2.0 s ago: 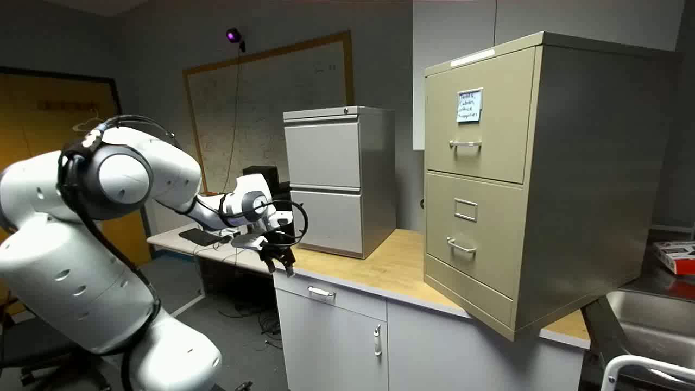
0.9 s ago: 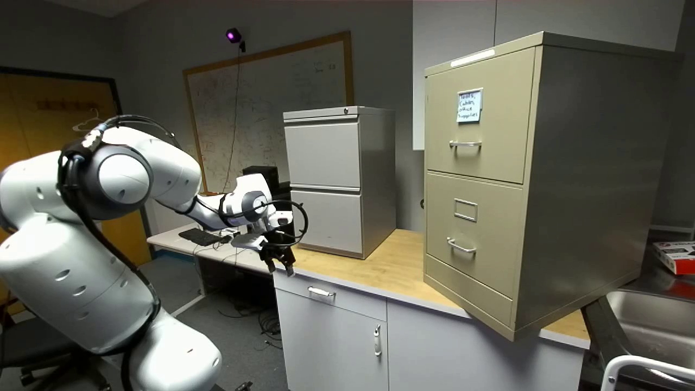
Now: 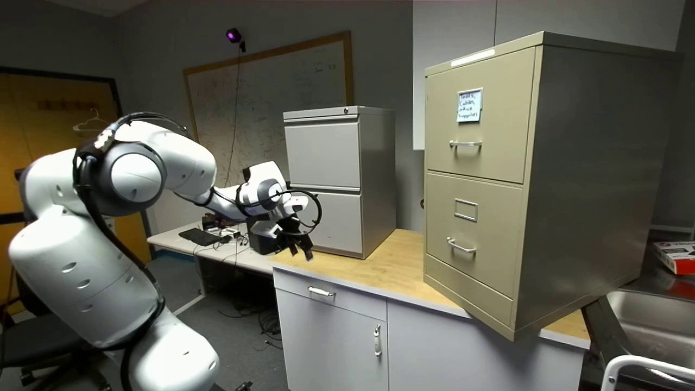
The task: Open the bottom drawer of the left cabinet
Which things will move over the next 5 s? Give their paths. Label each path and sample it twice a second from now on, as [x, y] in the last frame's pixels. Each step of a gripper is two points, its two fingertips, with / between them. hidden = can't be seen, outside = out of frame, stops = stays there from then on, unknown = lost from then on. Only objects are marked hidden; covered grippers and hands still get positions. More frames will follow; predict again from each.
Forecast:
gripper: [310, 257]/[296, 253] [348, 246]/[336, 236] [375, 251]/[368, 233] [391, 246]/[387, 223] [398, 256]/[396, 232] [397, 259]/[395, 235] [412, 266]/[410, 240] [418, 244]/[415, 218] [407, 229]/[402, 205] [425, 272]/[423, 244] [448, 301]/[450, 269]

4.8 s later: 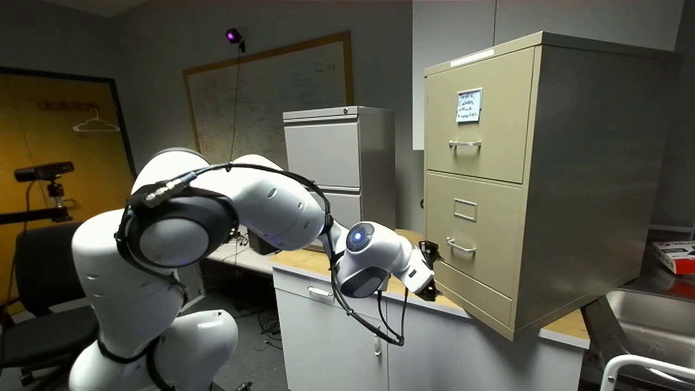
beige metal drawer with empty label holder: [471, 230] [471, 230] [471, 230] [471, 230] [471, 230] [471, 230] [469, 232] [464, 235] [458, 239] [451, 242] [448, 244]
gripper: [441, 294]/[442, 263] [466, 288]/[466, 257] [486, 264]/[483, 232] [469, 256]/[465, 228] [462, 261]/[459, 235] [466, 263]/[465, 252] [463, 254]/[463, 252] [450, 259]/[450, 258] [436, 263]/[436, 261] [427, 265]/[427, 264] [421, 266]/[421, 265]

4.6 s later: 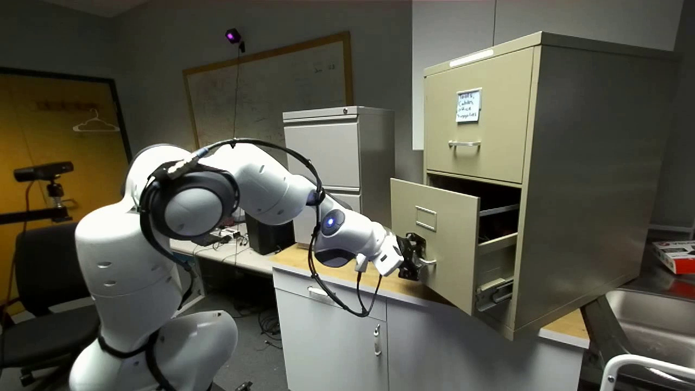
beige metal drawer with empty label holder: [451, 242] [448, 244] [445, 246] [441, 248] [439, 249] [437, 250] [434, 252] stops
gripper: [426, 265]/[426, 264] [420, 266]/[420, 265] [412, 268]/[412, 267] [405, 270]/[405, 269] [401, 271]/[401, 270] [392, 285]/[396, 273] [385, 306]/[396, 277] [376, 316]/[390, 285] stops

